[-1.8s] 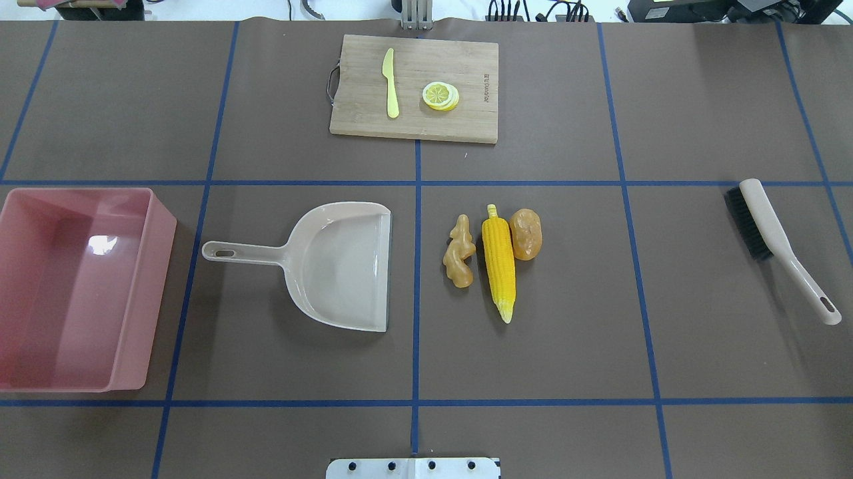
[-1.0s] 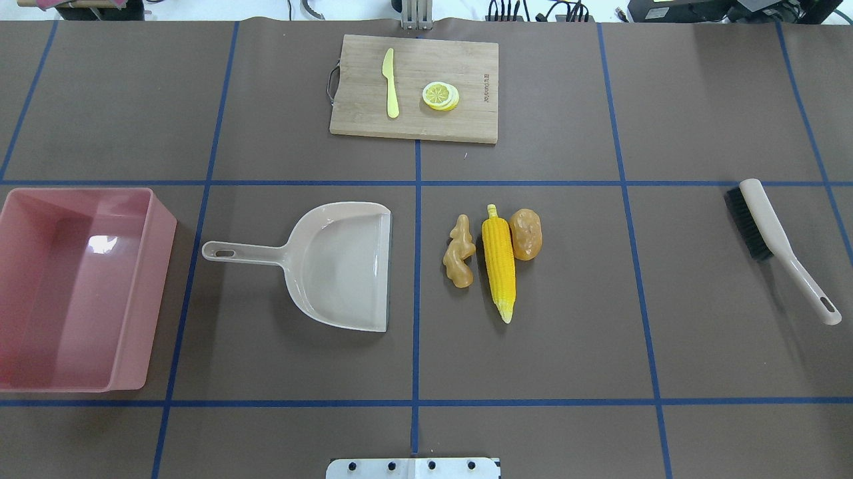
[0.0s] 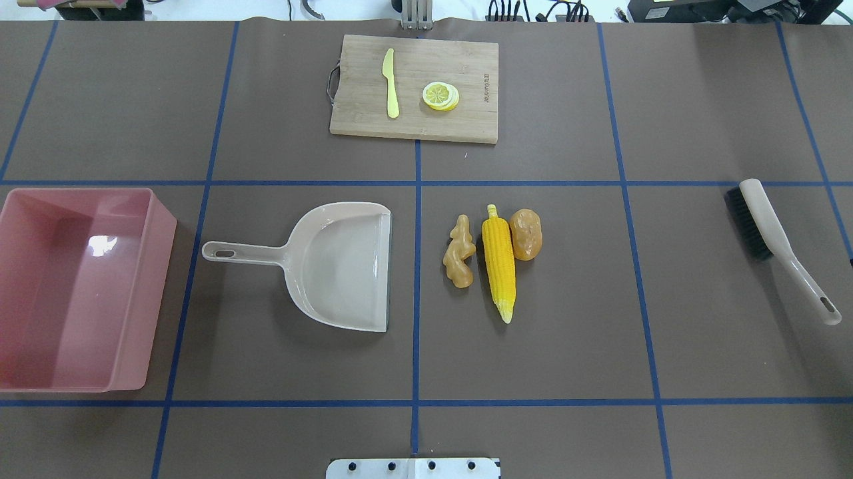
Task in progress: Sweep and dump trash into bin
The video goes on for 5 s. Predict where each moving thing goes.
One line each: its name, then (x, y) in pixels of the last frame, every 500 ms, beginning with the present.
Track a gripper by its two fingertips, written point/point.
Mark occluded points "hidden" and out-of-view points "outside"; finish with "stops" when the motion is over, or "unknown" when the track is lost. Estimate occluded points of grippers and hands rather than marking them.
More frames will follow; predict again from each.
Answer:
white brush with black bristles: (773, 241) (773, 241) (773, 241) (773, 241) (773, 241) (774, 239) (777, 223) (762, 204) (745, 195) (727, 197) (720, 196)
robot's left gripper: outside outside (57, 100)/(96, 140) (116, 137)/(146, 189) (138, 157)/(147, 212) (180, 170)/(182, 220) (230, 207)/(226, 257) (246, 228)/(240, 278) (243, 232)/(237, 280) (246, 232)/(240, 279) (254, 234)/(249, 272)
robot's right gripper: outside (814, 292)/outside (804, 306)/outside (796, 314)/(842, 305) (798, 312)/(822, 307) (801, 310)/(815, 308) (801, 292)/(816, 290) (783, 281)/(797, 279) (757, 272)/(770, 272) (743, 275)/(755, 276) (734, 272)/(746, 274)

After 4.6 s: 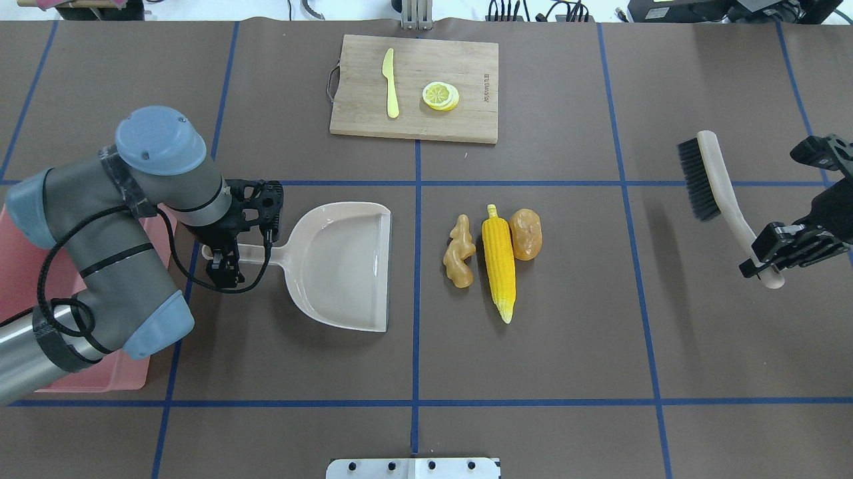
white dustpan: (328, 265) (328, 263) (334, 251) (352, 240) (367, 243) (379, 253) stops
white brush with black bristles: (722, 198) (714, 195) (675, 202) (628, 230) (594, 243) (565, 249) (536, 254) (506, 258) (476, 263) (446, 262) (428, 253)
yellow corn cob: (500, 263) (500, 263) (500, 263) (500, 263) (496, 264) (491, 265) (480, 267) (462, 272) (444, 276) (417, 275) (408, 273)
tan ginger root: (460, 253) (460, 253) (460, 253) (460, 253) (458, 253) (456, 254) (446, 261) (431, 274) (416, 286) (392, 286) (382, 283)
brown potato: (525, 234) (525, 234) (525, 234) (525, 234) (520, 234) (513, 233) (495, 232) (466, 230) (437, 228) (407, 224) (395, 220)
robot's left gripper: (247, 232)/(242, 278) (255, 243)/(252, 264) (252, 247)/(252, 248) (276, 233)/(276, 234) (302, 243)/(302, 244) (314, 253)/(313, 255) (309, 247)/(309, 248) stops
robot's right gripper: (741, 274)/(753, 275) (728, 269)/(739, 272) (700, 276)/(711, 277) (651, 307)/(662, 308) (604, 326)/(615, 327) (569, 324)/(580, 325) (554, 327)/(565, 328) (528, 330)/(539, 331) (486, 336)/(498, 338) (440, 337)/(453, 339) (417, 334)/(431, 336)

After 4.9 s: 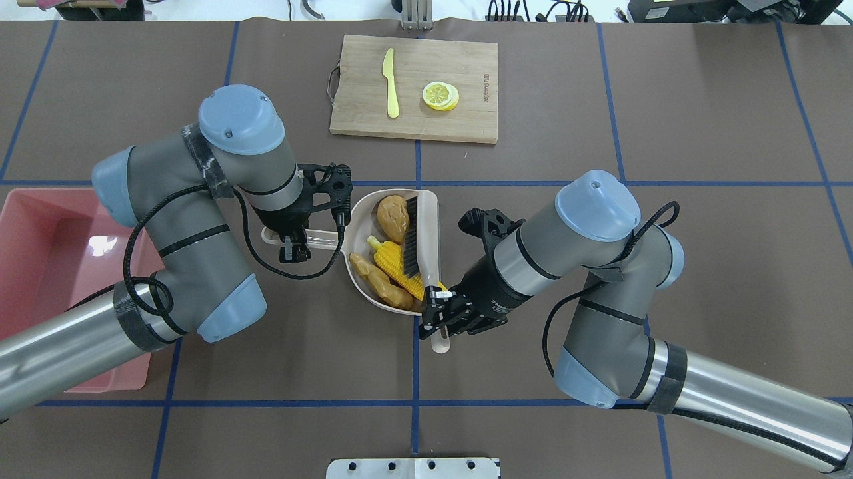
white dustpan: (381, 250) (382, 250) (382, 250) (387, 246) (396, 239) (407, 230) (403, 201) (395, 167) (269, 125) (197, 125) (41, 194)
white brush with black bristles: (426, 257) (436, 236) (496, 186) (580, 157) (668, 170) (713, 196) (757, 210) (801, 221) (834, 212) stops
yellow corn cob: (407, 273) (413, 274) (417, 276) (422, 272) (434, 263) (446, 253) (443, 221) (436, 184) (311, 140) (241, 141) (63, 216)
tan ginger root: (381, 283) (384, 283) (383, 283) (388, 279) (400, 272) (412, 265) (410, 238) (404, 206) (281, 168) (210, 172) (38, 250)
brown potato: (393, 220) (404, 220) (405, 220) (407, 217) (414, 208) (422, 199) (414, 169) (402, 135) (272, 87) (204, 85) (45, 153)
robot's left gripper: (310, 246)/(310, 247) (313, 245)/(313, 246) (313, 245)/(313, 246) (317, 245)/(317, 246) (331, 242)/(331, 243) (342, 237)/(342, 239) (343, 217)/(343, 218) (279, 168)/(280, 170) (183, 163)/(184, 164) (63, 197)/(63, 198) outside
robot's right gripper: (417, 334)/(432, 336) (425, 323)/(440, 326) (486, 265)/(501, 271) (578, 230)/(591, 235) (673, 246)/(685, 248) (737, 275)/(750, 275) (802, 289)/(815, 287) outside outside outside outside

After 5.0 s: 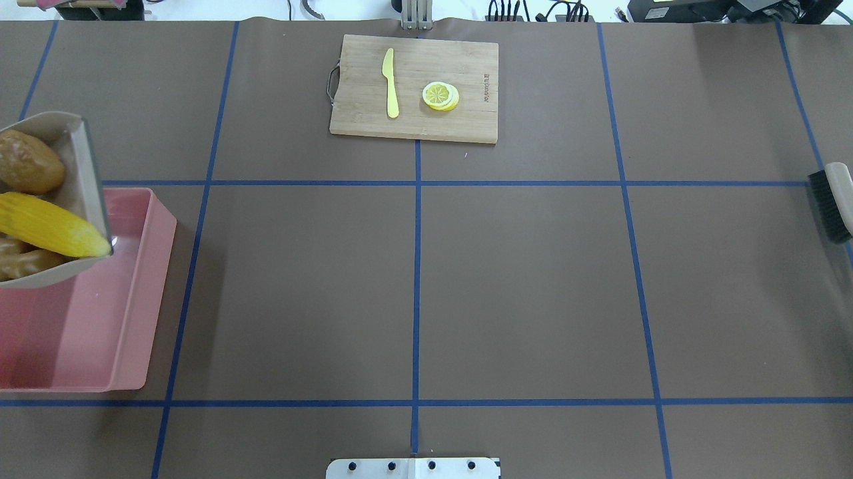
white dustpan: (24, 202) (8, 200) (2, 248) (7, 236) (10, 257) (8, 295) (5, 333) (6, 346) (7, 357) (6, 376) hidden
yellow corn cob: (43, 225) (11, 238) hidden (6, 246) (12, 264) (11, 304) (9, 343) (10, 352) (14, 352) (60, 299) (99, 260)
tan ginger root: (19, 259) hidden hidden hidden hidden hidden hidden hidden (3, 375) (20, 362) (34, 349)
brown potato: (27, 161) hidden hidden hidden hidden hidden hidden hidden hidden (128, 230) (137, 236)

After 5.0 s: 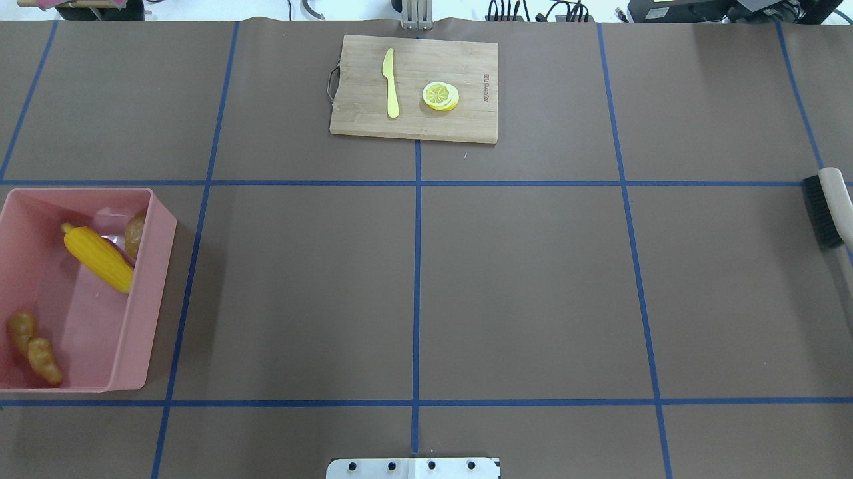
white dustpan: hidden hidden hidden (20, 169) (107, 196) (226, 233) (289, 261) (301, 283) stops
robot's left gripper: outside outside outside outside outside (143, 232)/(142, 233) (209, 253)/(208, 254) (229, 272)/(228, 273) (229, 276)/(228, 279) (220, 259)/(207, 305) (193, 233)/(188, 286)

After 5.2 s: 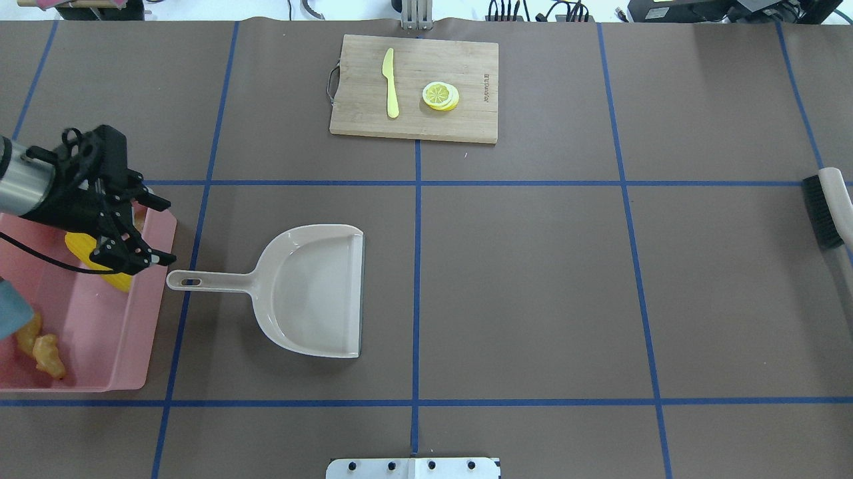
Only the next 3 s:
robot's left gripper: (167, 206)/(172, 256) (9, 139)/(46, 174) outside outside outside outside outside

